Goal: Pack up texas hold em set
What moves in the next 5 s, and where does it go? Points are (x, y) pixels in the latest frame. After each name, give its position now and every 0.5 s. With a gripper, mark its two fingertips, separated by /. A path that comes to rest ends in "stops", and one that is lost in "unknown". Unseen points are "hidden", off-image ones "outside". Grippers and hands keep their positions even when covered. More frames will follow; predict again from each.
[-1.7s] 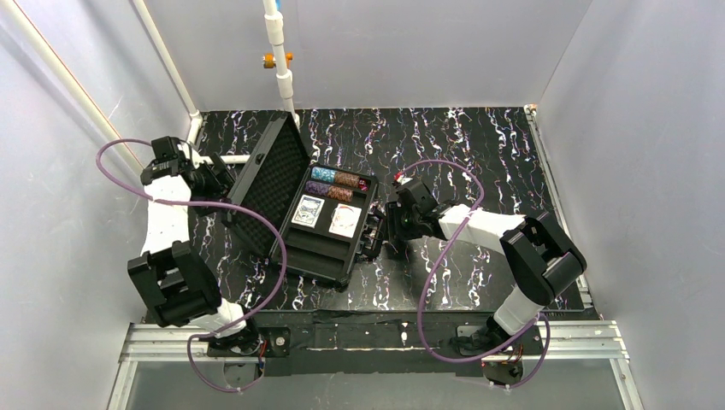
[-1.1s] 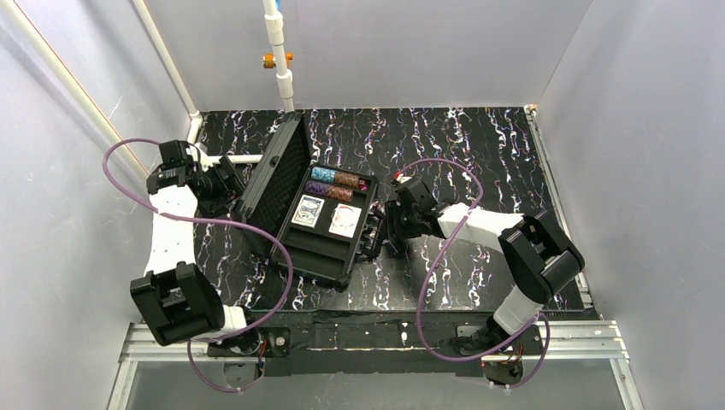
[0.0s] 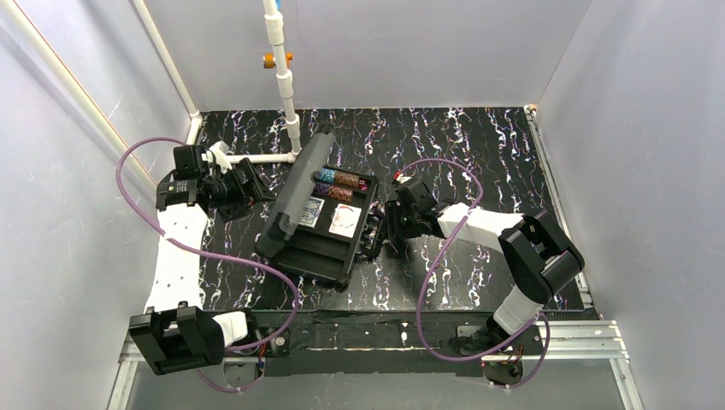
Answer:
left gripper: (271, 196)/(249, 214) (284, 189)/(272, 213) (298, 182)/(295, 213) (312, 174)/(318, 212) (324, 187)/(326, 224) (332, 196)/(327, 231) (335, 201)/(327, 235) (331, 202)/(325, 235) (328, 210)/(325, 236) (325, 218)/(324, 236) (324, 223)/(324, 237)
right gripper: (385, 232)/(393, 250) (390, 221)/(394, 242) (395, 210)/(395, 234) (399, 199)/(395, 227) (399, 196)/(394, 224) stops

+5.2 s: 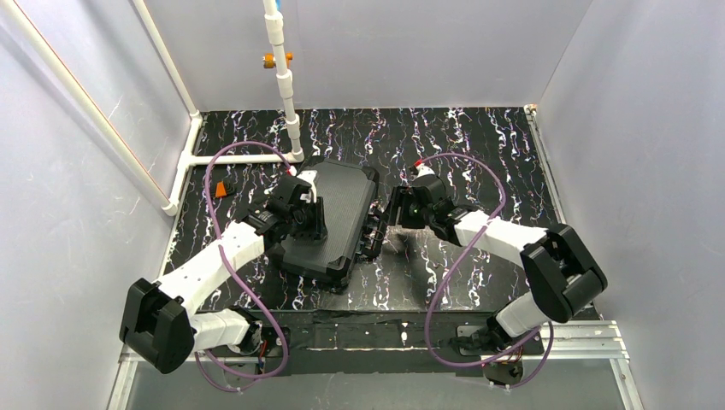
right gripper: (395, 196)/(390, 225) (391, 217)/(391, 237) (387, 236)/(393, 247) (385, 234)/(391, 246) (383, 232)/(388, 243) (381, 229)/(385, 239) (375, 220)/(381, 230) (373, 217)/(379, 227) (373, 215)/(379, 226) (374, 219)/(380, 230) (371, 230)/(376, 242)

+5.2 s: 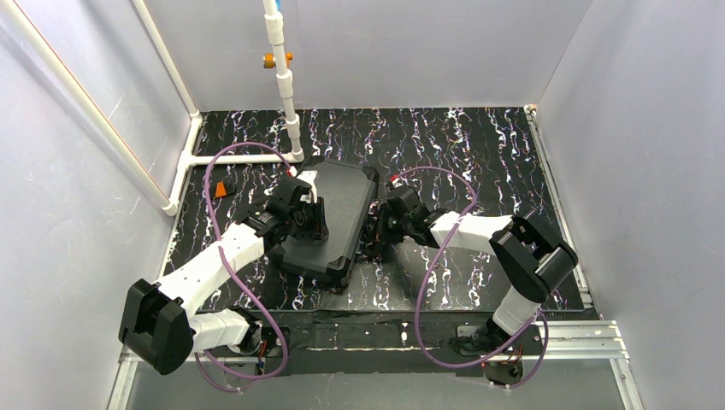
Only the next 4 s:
left gripper: (325, 224)/(325, 238) (325, 224)/(325, 238) (325, 224)/(325, 238) (325, 224)/(325, 238) (325, 224)/(325, 238) (322, 222)/(322, 239) (298, 192)/(295, 233) (230, 191)/(269, 208) (197, 196)/(262, 197)
right gripper: (370, 234)/(375, 246) (369, 234)/(374, 245) (369, 232)/(374, 244) (369, 231)/(374, 243) (368, 231)/(373, 242) (369, 221)/(373, 234) (378, 159)/(379, 189) (391, 147)/(389, 180) (394, 146)/(392, 178)

